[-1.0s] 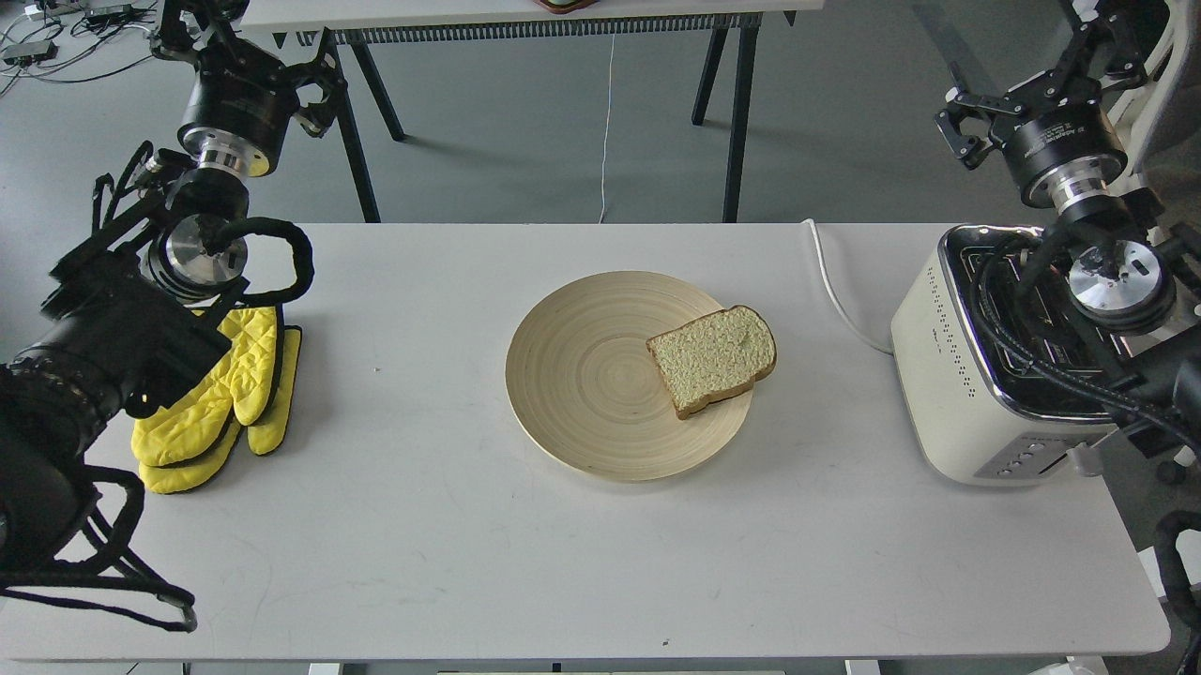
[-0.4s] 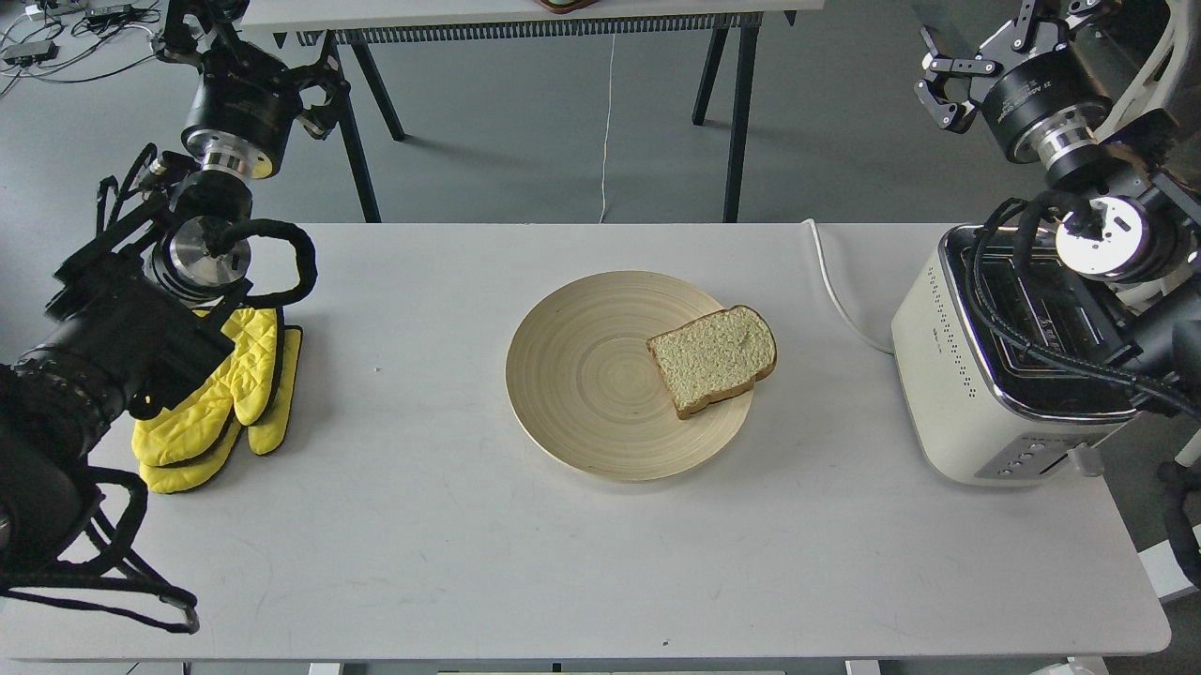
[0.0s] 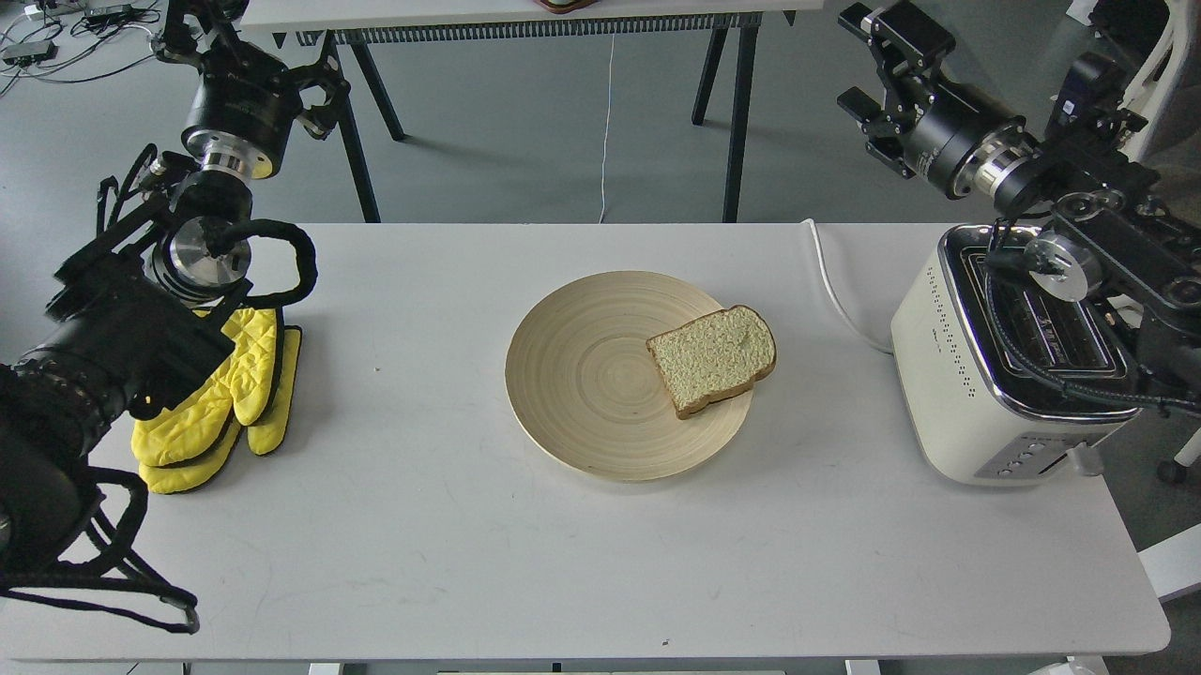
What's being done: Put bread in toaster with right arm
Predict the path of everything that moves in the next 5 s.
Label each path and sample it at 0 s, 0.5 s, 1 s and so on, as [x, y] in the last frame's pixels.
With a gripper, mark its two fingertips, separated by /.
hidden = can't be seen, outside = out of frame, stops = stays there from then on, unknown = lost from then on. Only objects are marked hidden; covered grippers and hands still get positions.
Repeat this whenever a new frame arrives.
slice of bread: [713, 360] [713, 360] [713, 360] [713, 360] [713, 360] [750, 296] [794, 214] [957, 164] [1053, 229] [1074, 265] [1050, 284]
robot's right gripper: [852, 16]/[850, 91] [734, 248]/[783, 261] [750, 309]/[794, 312] [747, 326]/[779, 329] [757, 335]/[774, 337] [763, 328]/[764, 328] [824, 187]/[824, 187] [1097, 70]/[1097, 70] [1177, 194]/[1177, 194] [1150, 216]/[1150, 216] [1068, 236]/[1152, 231]

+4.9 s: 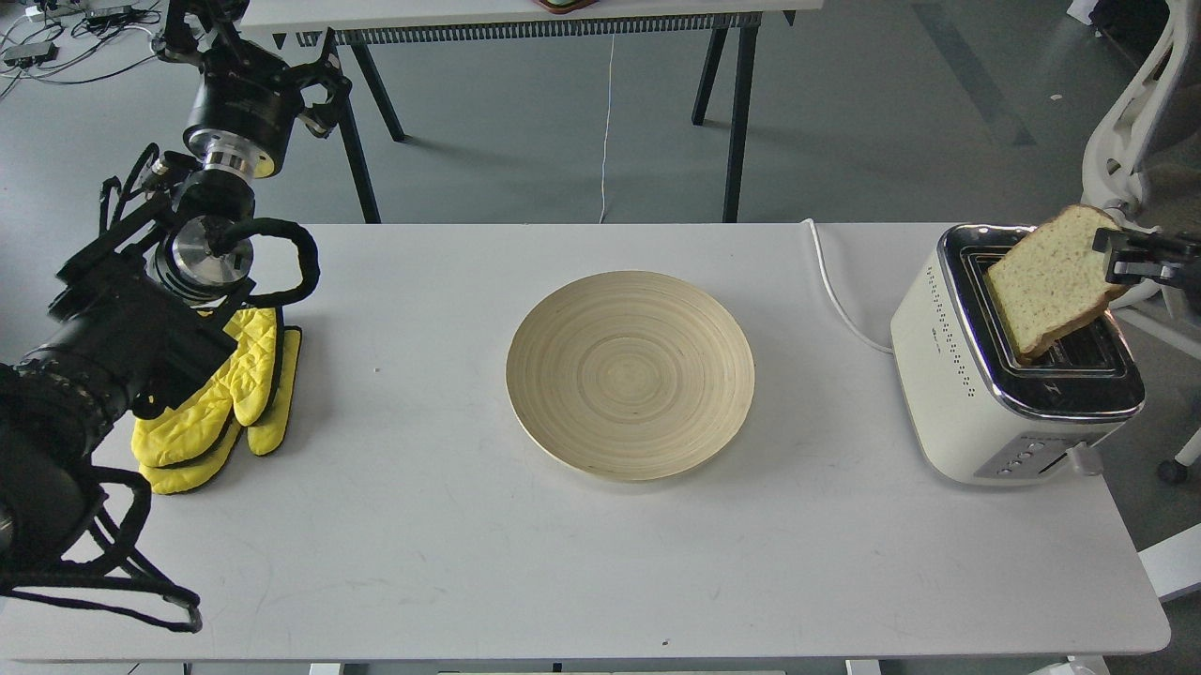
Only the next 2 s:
slice of bread: [1057, 281] [1012, 300] stops
robot's right gripper: [1087, 238]/[1136, 234] [1015, 151]/[1088, 169] outside/[1003, 1] outside unknown

